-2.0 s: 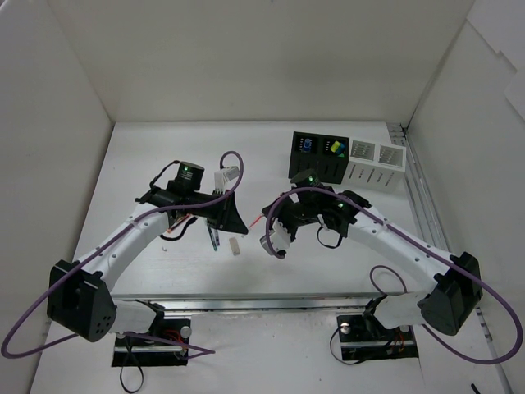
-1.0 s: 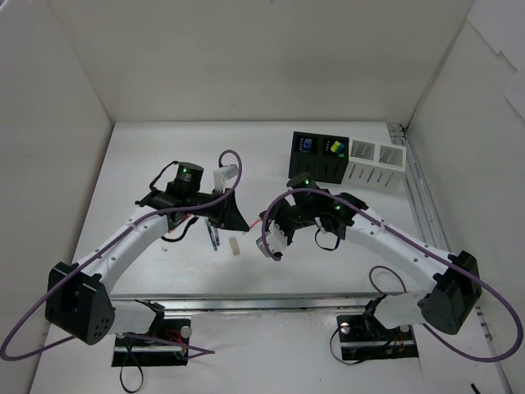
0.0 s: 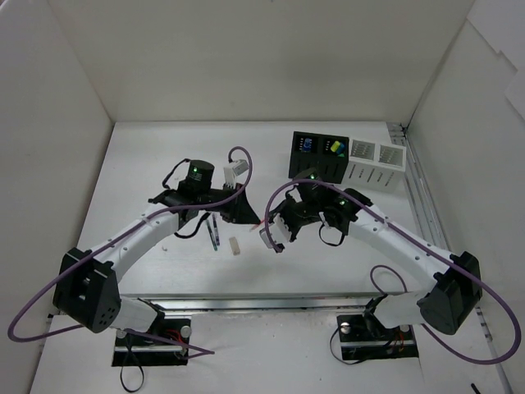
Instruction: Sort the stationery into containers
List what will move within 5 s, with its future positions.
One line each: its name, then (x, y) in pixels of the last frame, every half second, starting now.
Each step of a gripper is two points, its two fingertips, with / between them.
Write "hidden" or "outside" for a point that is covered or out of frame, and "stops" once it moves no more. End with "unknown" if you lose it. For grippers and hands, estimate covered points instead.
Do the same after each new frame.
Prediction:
orange highlighter pen: (262, 221) (248, 229) (271, 166) (343, 123) (356, 133) (352, 145) (353, 146) (354, 147) (354, 148) (354, 148) (351, 131)
robot's left gripper: (261, 222)/(262, 222) (260, 196)/(270, 204) (177, 173)/(204, 176) (175, 201)/(201, 199) (176, 205)/(202, 203) (177, 205)/(203, 202) (179, 205)/(205, 203) (180, 205)/(206, 204) (182, 206)/(208, 205) stops
robot's right gripper: (266, 220)/(265, 219) (250, 227)/(250, 227) (277, 167)/(277, 166) (353, 116)/(353, 116) (353, 137)/(354, 137) (352, 142)/(352, 142) (352, 138)/(353, 138) (341, 133)/(350, 128) (348, 150)/(355, 145) (351, 146)/(352, 145) (355, 136)/(356, 136)

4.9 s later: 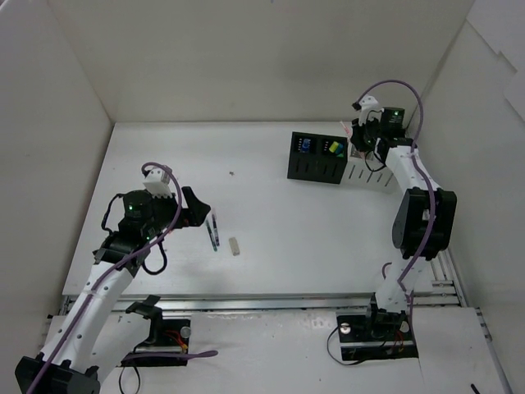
orange highlighter pen: (349, 135) (358, 116) (356, 133) (356, 145) hidden (356, 148) stops
red pen: (184, 219) (184, 219) (184, 219) (184, 219) (184, 219) (184, 219) (184, 219) (184, 219) (184, 219) (189, 211) (210, 203)
robot's left gripper: (184, 207)/(209, 206) (187, 206)/(211, 205) (187, 206)/(212, 205) (183, 206)/(208, 205) (168, 207)/(195, 201) (178, 150)/(204, 159) (177, 197)/(200, 205) (185, 209)/(201, 216) (191, 209)/(194, 210) (198, 204)/(198, 204) (214, 188)/(215, 188)
robot's right gripper: (352, 138)/(352, 138) (360, 122)/(361, 122) (358, 140)/(359, 139) (350, 136)/(373, 125) (299, 132)/(325, 116) (310, 190)/(338, 183) (322, 199)/(351, 195) (327, 204)/(356, 200) (331, 203)/(361, 200) (328, 205)/(357, 201) (286, 198)/(307, 191)

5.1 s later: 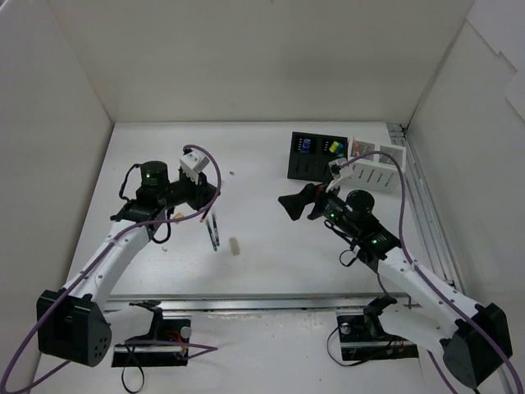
red pen: (212, 202) (232, 207) (234, 208) (236, 202) (290, 164) (362, 142) (361, 150) hidden (361, 151) stops
green pen: (210, 232) (210, 232) (210, 232) (210, 232) (210, 232) (210, 232) (210, 232) (210, 232) (210, 232) (208, 232) (215, 215)
robot's left gripper: (219, 190)/(220, 191) (239, 196)/(240, 196) (243, 195)/(244, 196) (242, 189)/(243, 190) (204, 174)/(230, 182) (179, 208)/(205, 203) (177, 217)/(203, 209) (183, 219)/(206, 209) (194, 226)/(212, 218) (204, 223)/(205, 223) (210, 198)/(210, 198)
robot's right gripper: (279, 198)/(300, 191) (248, 192)/(264, 189) (244, 185)/(251, 184) (239, 181)/(241, 181) (296, 143)/(297, 143) (374, 112)/(375, 112) (354, 130)/(380, 131) (344, 142)/(376, 144) (357, 170)/(389, 177) (361, 180)/(393, 187) (313, 190)/(338, 184)

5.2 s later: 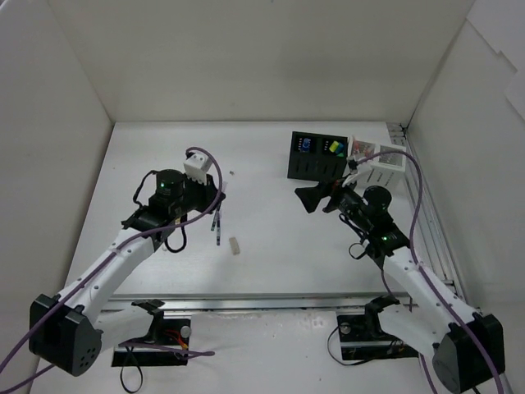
green pen: (219, 207) (238, 219) (244, 210) (317, 158) hidden hidden (367, 149) hidden (367, 149) (367, 149) hidden
blue pen: (218, 226) (218, 226) (218, 226) (218, 226) (218, 226) (218, 226) (219, 225) (230, 219) (248, 208) (257, 197) hidden
robot's left gripper: (224, 195)/(225, 195) (248, 207)/(249, 208) (250, 199)/(251, 200) (214, 188)/(239, 199) (199, 217)/(224, 218) (203, 220)/(225, 221) (219, 225)/(220, 225) (234, 205)/(234, 205) (249, 211)/(249, 211) (238, 204)/(259, 215) (213, 214)/(240, 218)
robot's right gripper: (296, 190)/(317, 183) (250, 192)/(265, 189) (247, 191)/(248, 191) (313, 143)/(314, 143) (379, 117)/(380, 117) (362, 130)/(388, 136) (370, 128)/(400, 137) (320, 165)/(343, 167) (252, 195)/(271, 194) (253, 187)/(254, 187) (355, 118)/(356, 119)

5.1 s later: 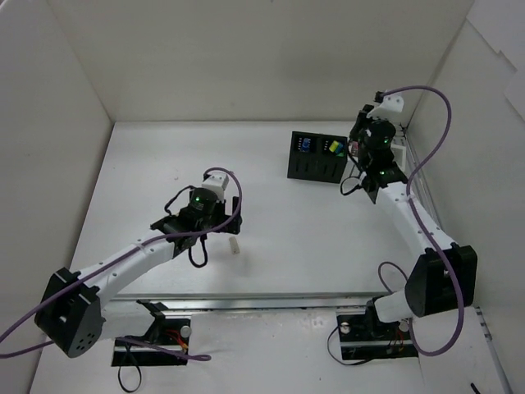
small yellow eraser: hidden hidden hidden (178, 218) (178, 218) hidden hidden hidden hidden hidden (229, 202)
robot's left gripper: (214, 215)/(241, 220) (217, 230)/(243, 233) (214, 235)/(240, 236) (158, 209)/(186, 201) (148, 215)/(175, 207) (156, 219)/(182, 213) (163, 222)/(187, 218) (162, 221)/(187, 217) (167, 221)/(190, 218) (180, 217)/(183, 217) (217, 203)/(219, 203)
robot's right gripper: (360, 115)/(361, 116) (362, 133)/(370, 134) (350, 125)/(380, 129) (247, 222)/(272, 211) (232, 248)/(244, 241) (253, 228)/(255, 227) (387, 146)/(391, 147) (388, 149)/(392, 151) (388, 140)/(416, 149) (388, 146)/(417, 156) (316, 184)/(339, 180)

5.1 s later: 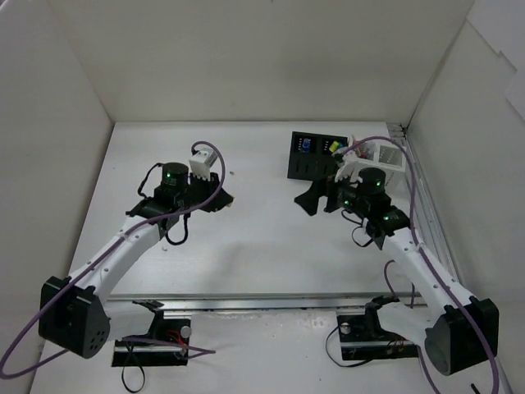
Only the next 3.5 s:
small yellow eraser: (229, 202) (252, 201) (251, 196) (255, 189) hidden hidden hidden hidden
robot's left gripper: (229, 198)/(231, 198) (251, 198)/(253, 197) (250, 194)/(252, 194) (241, 194)/(258, 190) (169, 191)/(195, 178) (143, 215)/(170, 199) (144, 218)/(172, 203) (139, 220)/(167, 206)
robot's right gripper: (296, 199)/(316, 190) (241, 220)/(259, 203) (244, 207)/(252, 201) (249, 199)/(250, 198) (329, 158)/(331, 158) (391, 152)/(392, 153) (376, 150)/(401, 159) (368, 185)/(396, 195)

